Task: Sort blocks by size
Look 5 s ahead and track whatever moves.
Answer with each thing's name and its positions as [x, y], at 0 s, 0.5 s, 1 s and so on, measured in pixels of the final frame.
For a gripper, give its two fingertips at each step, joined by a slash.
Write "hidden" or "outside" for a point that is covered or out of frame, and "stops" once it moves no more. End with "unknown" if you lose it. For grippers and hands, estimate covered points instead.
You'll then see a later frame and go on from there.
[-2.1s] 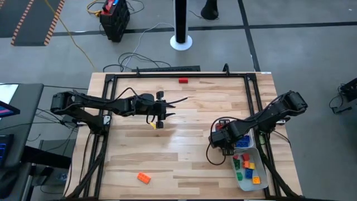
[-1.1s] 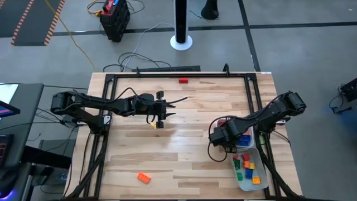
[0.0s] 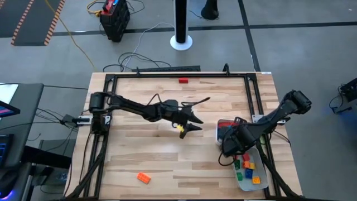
robot's left gripper: [203, 124]/[202, 129] [214, 131]/[213, 137] [219, 131]/[217, 138] [220, 128]/[219, 136] stops
robot's right gripper: [228, 138]/[230, 132] [226, 137]/[229, 132] [225, 136]/[228, 131] [223, 137]/[225, 132] [221, 137]/[224, 131] [221, 135]/[224, 130] [220, 135]/[223, 130] [222, 136]/[226, 129] [226, 139]/[231, 132] [225, 139]/[229, 131] [222, 136]/[226, 127]

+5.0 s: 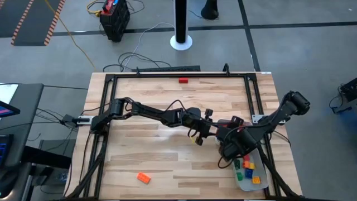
robot's left gripper: [220, 129]/[219, 134] [221, 129]/[219, 134] [210, 121]/[207, 130] [197, 132]/[195, 138] [171, 128]/[169, 134] [156, 119]/[156, 125] [147, 109]/[148, 115] [138, 110]/[138, 116] [139, 109]/[136, 113] stops
robot's right gripper: [222, 136]/[226, 127] [220, 134]/[222, 128] [228, 142]/[230, 137] [242, 168]/[246, 163] [244, 165]/[250, 159] [226, 139]/[230, 132] [200, 122]/[203, 115] [183, 113]/[185, 106] [186, 106]/[189, 99] stops

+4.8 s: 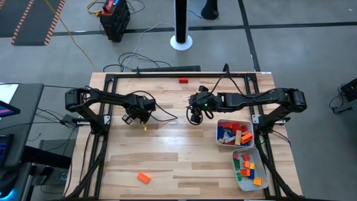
plain wooden block: hidden hidden hidden [172, 110] [179, 110] [186, 112] hidden hidden hidden hidden hidden
robot's left gripper: [138, 110]/[134, 114] [137, 111]/[135, 114] [160, 113]/[159, 117] [175, 105]/[175, 109] [179, 109]/[179, 113] [185, 110]/[186, 114] [176, 109]/[175, 120] [156, 129]/[153, 139] [147, 154]/[140, 163] [148, 171]/[141, 180] [149, 172]/[143, 181]
robot's right gripper: [186, 108]/[188, 101] [186, 109]/[188, 102] [202, 111]/[204, 105] [189, 116]/[191, 109] [182, 116]/[184, 108] [182, 116]/[183, 110] [196, 121]/[197, 117] [222, 133]/[227, 127] [216, 129]/[224, 121] [218, 125]/[226, 117] [218, 128]/[225, 119]

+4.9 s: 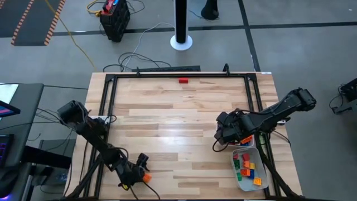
long orange brick: [144, 177] [156, 162] [167, 148] [174, 133] [180, 125] [182, 131] [183, 132] [205, 128] [224, 127] [227, 135] [227, 137]
robot's left gripper: [149, 172]/[143, 181] [148, 169]/[146, 174] [167, 145]/[166, 150] [180, 124]/[181, 130] [181, 122]/[182, 127] [184, 129]/[184, 135] [184, 129]/[184, 136] [177, 122]/[178, 132] [172, 118]/[173, 128] [170, 107]/[172, 116] [172, 107]/[174, 115]
robot's right gripper: [218, 127]/[225, 118] [215, 130]/[222, 121] [205, 138]/[211, 127] [194, 131]/[200, 121] [184, 129]/[189, 117] [180, 137]/[184, 124] [178, 134]/[180, 126] [194, 130]/[196, 124] [221, 126]/[226, 121] [213, 110]/[218, 104] [190, 100]/[193, 95]

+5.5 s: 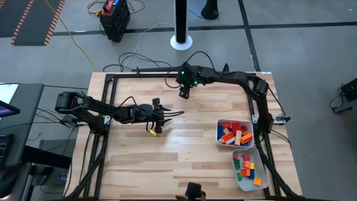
red block: hidden [183, 80] [183, 80] [184, 81] [185, 81] hidden [216, 113] [224, 119] [226, 123] stops
robot's left gripper: [171, 111]/[172, 119] [168, 112]/[169, 119] [168, 112]/[169, 119] [169, 111]/[170, 118] [168, 110]/[169, 117] [166, 109]/[168, 117] [167, 111]/[168, 119] [169, 111]/[170, 118] [170, 112]/[171, 119] [155, 101]/[158, 108] [146, 97]/[148, 103]
robot's right gripper: [180, 90]/[182, 83] [184, 86]/[185, 80] [182, 80]/[184, 75] [185, 84]/[187, 79] [186, 84]/[187, 81] [195, 92]/[197, 89] [218, 114]/[219, 110] [232, 128]/[235, 123] [230, 129]/[234, 122] [224, 123]/[227, 118] [226, 112]/[227, 108]

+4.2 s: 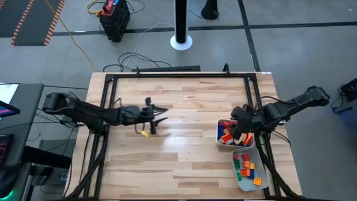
robot's left gripper: [167, 110]/[168, 117] [149, 99]/[151, 105] [146, 96]/[148, 100] [144, 97]/[145, 99] [139, 95]/[140, 96] [138, 94]/[139, 95] [137, 102]/[138, 103] stops
robot's right gripper: [226, 126]/[230, 119] [224, 117]/[225, 112] [228, 103]/[229, 100] [226, 103]/[226, 101] stops

